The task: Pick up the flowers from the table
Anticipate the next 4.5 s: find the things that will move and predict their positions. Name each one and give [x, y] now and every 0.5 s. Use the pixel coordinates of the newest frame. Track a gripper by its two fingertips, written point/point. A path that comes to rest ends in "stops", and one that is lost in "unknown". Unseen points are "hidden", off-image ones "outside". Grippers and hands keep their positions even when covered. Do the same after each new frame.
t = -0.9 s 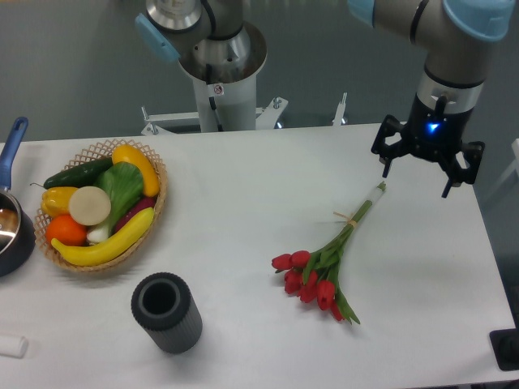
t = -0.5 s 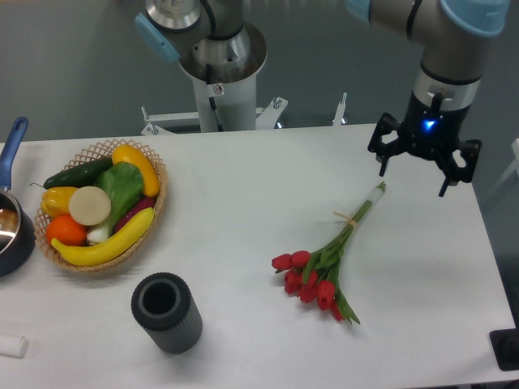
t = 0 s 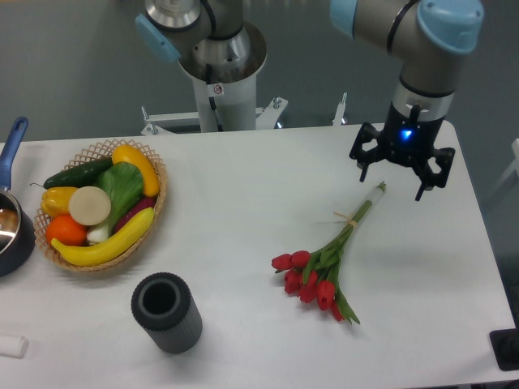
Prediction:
red tulip bouquet: [326, 263] [326, 263] [326, 263] [326, 263] [326, 263] [326, 263] [327, 261] [343, 258] [359, 254] [387, 238]
gripper: [415, 194]/[365, 176] [394, 214]/[348, 197] [373, 245]/[332, 226] [356, 252]/[318, 232] [349, 253]/[312, 233] [348, 259]/[314, 240] [338, 254]/[325, 247] [346, 247]/[337, 243] [372, 248]/[361, 244] [393, 239]/[379, 235]

